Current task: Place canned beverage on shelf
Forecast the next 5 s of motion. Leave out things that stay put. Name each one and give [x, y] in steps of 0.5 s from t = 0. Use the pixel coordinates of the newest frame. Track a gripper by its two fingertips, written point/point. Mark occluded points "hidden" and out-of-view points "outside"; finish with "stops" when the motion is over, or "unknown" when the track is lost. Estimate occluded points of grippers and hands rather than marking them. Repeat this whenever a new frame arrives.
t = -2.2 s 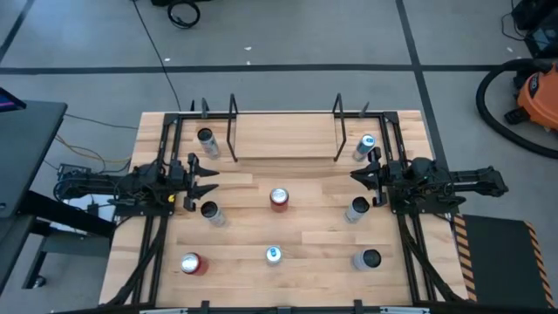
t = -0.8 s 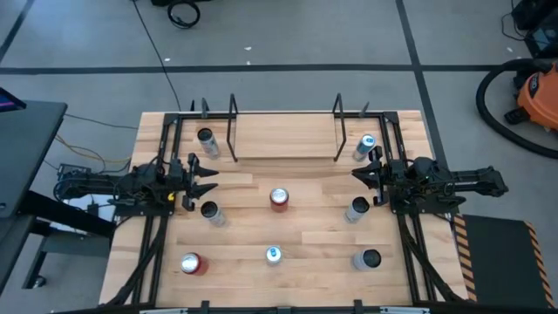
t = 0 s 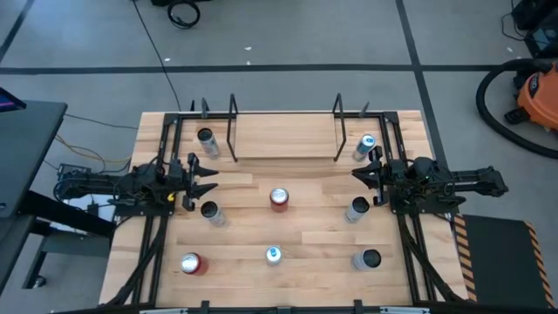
robot's left gripper: [219, 173]/[219, 184] [219, 174]/[218, 185] [219, 170]/[218, 189] [219, 167]/[218, 190] [210, 157]/[209, 181] [194, 132]/[202, 154] [190, 123]/[204, 142] [196, 122]/[209, 140] [200, 116]/[216, 129] [198, 120]/[214, 131] [201, 127]/[216, 138]

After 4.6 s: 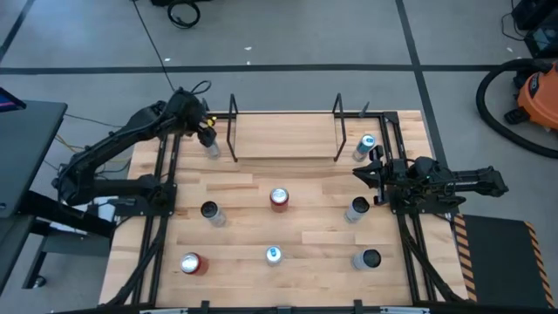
silver can with black lid: [208, 143] [208, 143] [208, 143] [208, 143] [208, 143] [209, 137] [211, 111] [217, 89] [235, 93] [246, 102] [246, 111]
robot's left gripper: [200, 122]/[215, 133] [200, 128]/[216, 139] [200, 131]/[215, 141] [202, 133]/[216, 143] [203, 134]/[214, 142] [203, 128]/[214, 136] [199, 99]/[212, 106] [201, 77]/[214, 82] [222, 83]/[236, 89] [235, 92]/[247, 98] [237, 103]/[249, 110]

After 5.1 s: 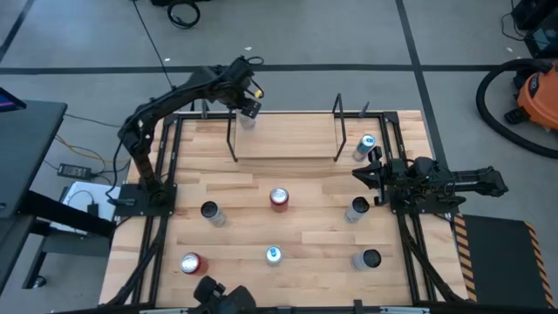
robot's left gripper: [238, 104]/[250, 110] [240, 105]/[252, 112] [240, 105]/[252, 112] [240, 104]/[253, 112] [239, 104]/[253, 112] [238, 90]/[252, 99] [230, 87]/[244, 98] [209, 86]/[224, 97] [189, 83]/[203, 94] [179, 83]/[193, 94] [178, 83]/[193, 93]

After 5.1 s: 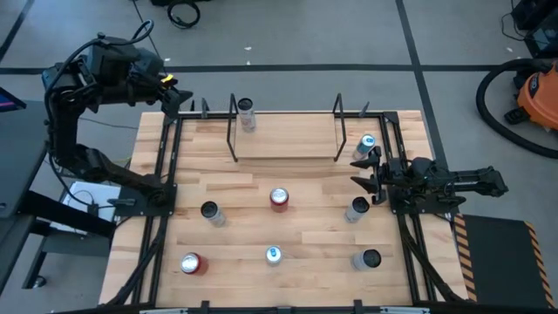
robot's right gripper: [351, 177]/[350, 163] [354, 175]/[353, 160] [354, 180]/[353, 162] [356, 187]/[352, 163] [362, 161]/[364, 140] [358, 136]/[370, 118] [359, 124]/[377, 113] [360, 125]/[379, 114] [364, 132]/[383, 124] [359, 138]/[380, 131] [358, 143]/[378, 137]

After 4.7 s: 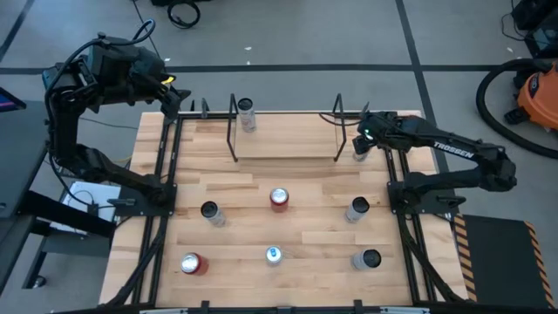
blue and silver can: [364, 147] [364, 147] [364, 147] [364, 146] [365, 136] [365, 113] [359, 91] [344, 84] [329, 92] [321, 103] [315, 112]
robot's right gripper: [361, 141]/[382, 135] [357, 143]/[377, 137] [358, 147]/[374, 141] [360, 145]/[372, 140] [362, 137]/[374, 131] [363, 112]/[376, 106] [363, 90]/[376, 84] [343, 81]/[356, 75] [325, 93]/[337, 86] [318, 104]/[329, 97] [311, 113]/[322, 106]

